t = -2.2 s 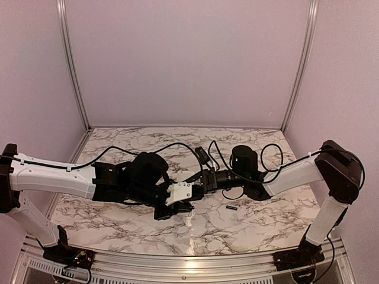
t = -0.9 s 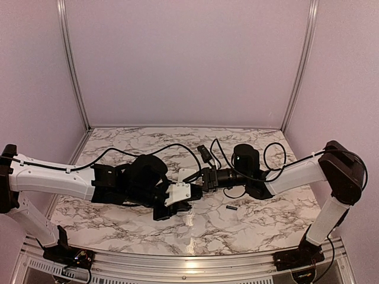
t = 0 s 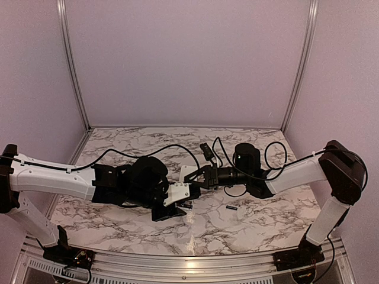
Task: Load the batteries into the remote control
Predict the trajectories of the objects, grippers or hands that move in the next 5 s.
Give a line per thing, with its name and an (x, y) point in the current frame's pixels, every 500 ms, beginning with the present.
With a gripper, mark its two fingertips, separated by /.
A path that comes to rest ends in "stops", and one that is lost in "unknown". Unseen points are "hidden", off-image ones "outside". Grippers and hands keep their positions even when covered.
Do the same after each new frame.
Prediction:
white remote control: (188, 187) (189, 188) (192, 187) (192, 186) (192, 184) (192, 183) (193, 182) (194, 181) (196, 176) stops
black battery: (187, 206) (188, 206) (190, 205) (190, 203) (190, 202) (189, 201) (188, 200) (189, 199) (192, 196) stops
robot's left gripper: (183, 201)/(185, 213) (179, 182)/(185, 202) (167, 180)/(181, 189) (178, 197)/(189, 199) (187, 199)/(198, 201) (189, 200)/(198, 203) (190, 200)/(196, 202) (194, 202)/(195, 202) (195, 199)/(197, 199) (191, 194)/(197, 195) (192, 193)/(196, 193)
robot's right gripper: (185, 180)/(186, 180) (187, 179)/(188, 180) (191, 179)/(191, 180) (192, 177)/(192, 178) (192, 176)/(193, 177) (192, 175)/(193, 176) (192, 173)/(193, 174) (194, 173)/(194, 174) (195, 168)/(195, 169) stops

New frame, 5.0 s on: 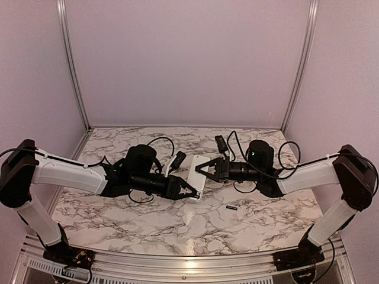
white remote control: (197, 177) (198, 176) (199, 176) (200, 174) (205, 169) (204, 175) (202, 181) (200, 187) (199, 190) stops
black battery: (194, 196) (195, 195) (195, 194) (195, 192) (198, 186) (198, 191) (196, 197) (194, 203) stops
robot's left gripper: (192, 193)/(196, 193) (192, 192)/(196, 193) (193, 193)/(199, 194) (191, 193)/(199, 194) (172, 164)/(185, 176) (186, 191)/(190, 211) (191, 193)/(192, 209) (193, 201)/(192, 213) (193, 202)/(192, 212) (192, 205)/(192, 211) (195, 198)/(193, 219)
robot's right gripper: (196, 168)/(197, 169) (197, 168)/(198, 169) (197, 168)/(198, 169) (198, 166)/(199, 167) (206, 160)/(207, 161) (205, 166)/(206, 167) (201, 174)/(202, 176) (200, 179)/(201, 181) (201, 180)/(201, 183) (199, 184)/(200, 186) (201, 181)/(202, 184)

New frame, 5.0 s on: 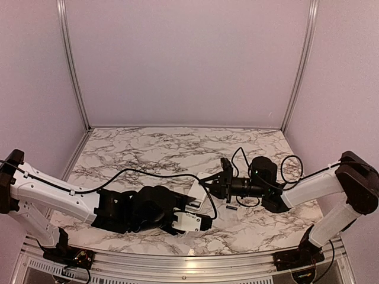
white remote control: (199, 192) (231, 168) (256, 162) (262, 164) (268, 167) stops
black battery: (193, 206) (222, 181) (245, 175) (251, 176) (258, 179) stops
robot's left gripper: (194, 199)/(192, 218) (203, 178)/(205, 203) (225, 198)/(223, 215) (230, 202)/(229, 212) (234, 203)/(233, 211) (232, 206)/(232, 210) (226, 205)/(226, 207) (200, 178)/(201, 179) (163, 182)/(165, 181) (155, 204)/(157, 202) (159, 206)/(161, 204)
robot's right gripper: (200, 182)/(201, 184) (235, 158)/(235, 160) (259, 154)/(259, 155) (264, 157)/(265, 158) (271, 159)/(272, 161) stops

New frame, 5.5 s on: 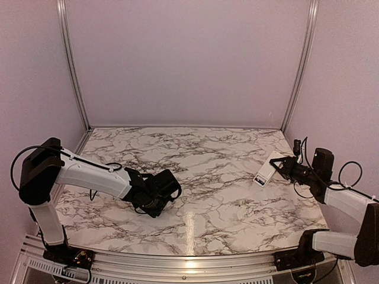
white remote control: (268, 169) (268, 169) (268, 169) (268, 169) (268, 169) (268, 169) (268, 169) (267, 170) (267, 170) (266, 170) (255, 170)
black battery: (259, 181) (259, 181) (259, 182) (259, 182) (259, 182) (259, 182) (259, 182) (259, 183) (259, 183) (258, 183) (248, 186)
black battery: hidden (171, 196) (171, 196) hidden hidden hidden hidden hidden hidden (171, 200) (179, 194)
robot's left gripper: (159, 207)/(164, 199) (144, 175)/(165, 165) (157, 161)/(177, 162) (162, 193)/(176, 189) (163, 197)/(173, 193) (167, 196)/(174, 194) (167, 197)/(169, 197) (163, 204)/(167, 206) (163, 208)/(167, 210) (164, 206)/(165, 208) (175, 191)/(176, 194)
robot's right gripper: (271, 161)/(272, 162) (271, 161)/(271, 162) (270, 161)/(271, 162) (270, 161)/(271, 163) (270, 161)/(271, 163) (270, 161)/(271, 163) (270, 161)/(271, 163) (270, 162)/(271, 163) (270, 162)/(271, 163) (268, 162)/(269, 163) (255, 162)/(256, 163)

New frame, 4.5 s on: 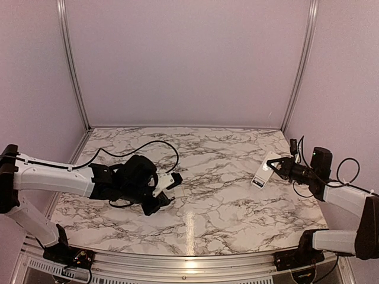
white remote control: (266, 170) (254, 170) (242, 177) (224, 186) (208, 195) (205, 198) (203, 198) (203, 198) (204, 196) (208, 186) (208, 186)
black battery: (258, 183) (247, 186) (237, 193) (223, 201) hidden hidden hidden hidden (199, 213) (201, 205) (201, 203)
black battery: (171, 200) (179, 194) (187, 198) (218, 198) hidden hidden hidden hidden (196, 211) (200, 200) (200, 199)
robot's left gripper: (168, 201)/(169, 203) (176, 192)/(176, 196) (178, 194)/(178, 197) (198, 199)/(198, 202) (194, 210)/(193, 213) (192, 213)/(192, 215) (193, 212)/(192, 215) (194, 209)/(192, 217) (194, 194)/(194, 205) (177, 165)/(181, 174) (187, 184)/(188, 187)
robot's right gripper: (268, 162)/(269, 163) (254, 162)/(254, 163) (242, 169)/(242, 169) (221, 178)/(221, 179) (206, 189)/(207, 190) (203, 190)/(203, 191) (200, 191)/(201, 192) (200, 191)/(201, 192) (201, 187)/(201, 188) (209, 176)/(209, 177) (210, 175)/(210, 176)

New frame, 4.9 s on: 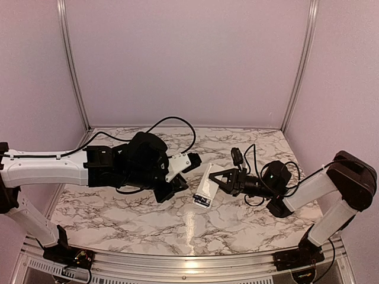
white remote control: (208, 186) (208, 186) (208, 186) (209, 186) (209, 185) (210, 185) (210, 185) (211, 185) (211, 185) (212, 184) (214, 182)
black battery: (201, 204) (201, 203) (202, 202) (202, 202) (203, 202) (203, 202) (204, 202) (204, 202) (204, 202) (205, 201) (206, 197)
black battery: (200, 199) (200, 198) (202, 199) (203, 199) (203, 198) (204, 199) (205, 199) (205, 199) (205, 199) (206, 198) (207, 194)
robot's left gripper: (185, 184)/(187, 188) (190, 189)/(191, 192) (192, 191)/(193, 194) (193, 188)/(195, 193) (181, 181)/(186, 191) (190, 182)/(200, 195) (199, 188)/(207, 197) (200, 192)/(206, 198) (200, 191)/(207, 198) (195, 181)/(206, 191) (192, 178)/(199, 184)
robot's right gripper: (210, 175)/(210, 176) (210, 174)/(210, 176) (210, 174)/(210, 176) (210, 174)/(210, 176) (212, 175)/(212, 176) (212, 175)/(212, 176) (212, 175)/(212, 176) (212, 175)/(212, 176) (212, 175)/(212, 176) (214, 173)/(213, 175) (218, 172)/(218, 174)

